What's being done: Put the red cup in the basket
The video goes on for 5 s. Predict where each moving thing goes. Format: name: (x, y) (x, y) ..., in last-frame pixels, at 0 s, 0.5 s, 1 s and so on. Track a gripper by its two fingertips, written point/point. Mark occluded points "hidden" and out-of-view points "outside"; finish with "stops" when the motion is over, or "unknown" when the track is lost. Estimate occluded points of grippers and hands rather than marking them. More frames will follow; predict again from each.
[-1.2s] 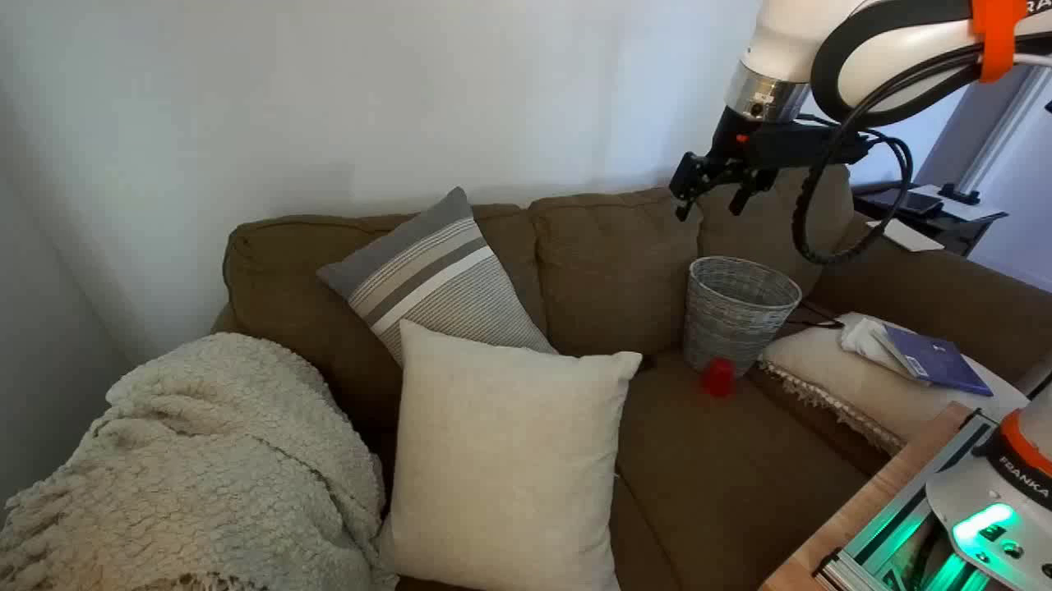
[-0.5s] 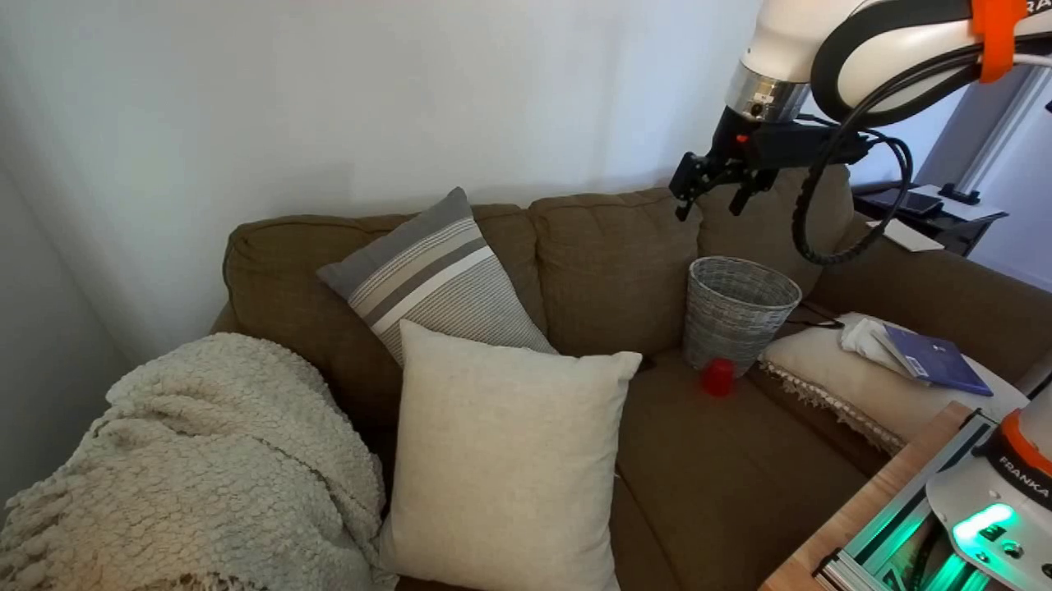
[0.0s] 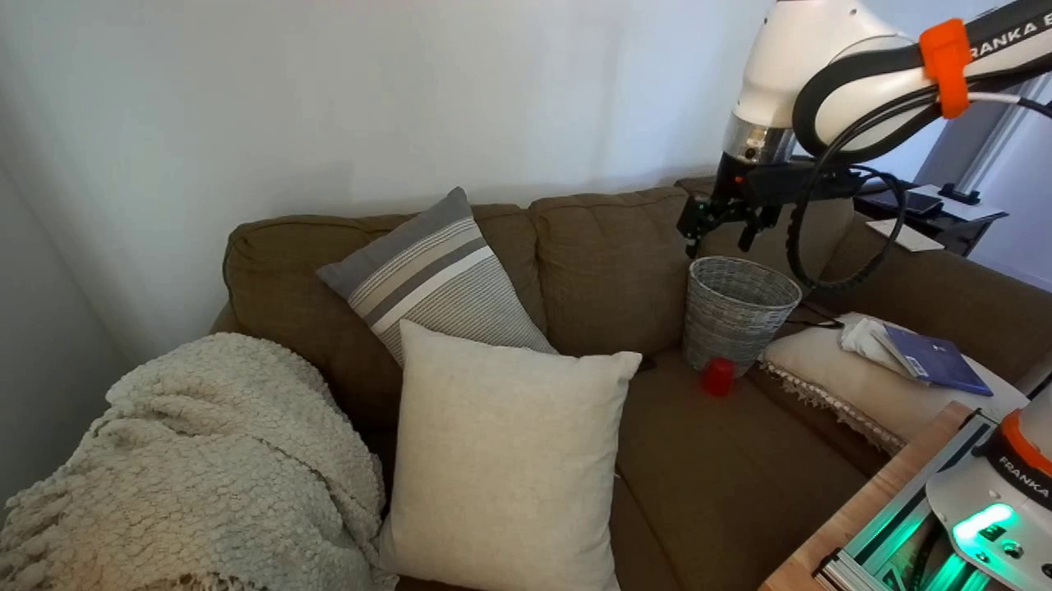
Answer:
gripper: (741, 248)/(693, 255) (779, 313)/(731, 324) (822, 331)/(774, 342) (809, 333)/(762, 343) (804, 367)/(760, 371) (817, 378)/(773, 383) (774, 364)/(734, 363) (743, 368)/(707, 364) (740, 374)/(705, 367) stops

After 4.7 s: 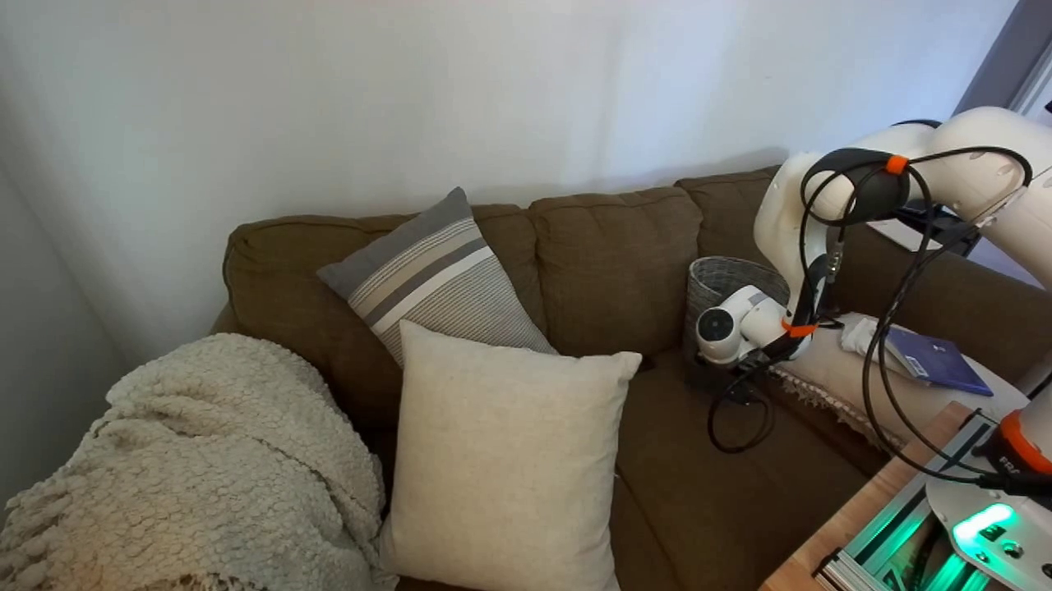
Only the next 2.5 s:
red cup: hidden (702, 368) (692, 305) (771, 241) hidden hidden
gripper: (739, 376)/(714, 368) (727, 368)/(703, 361) (709, 304)/(684, 295) (787, 241)/(765, 227) (796, 246)/(773, 233) (790, 284)/(760, 267)

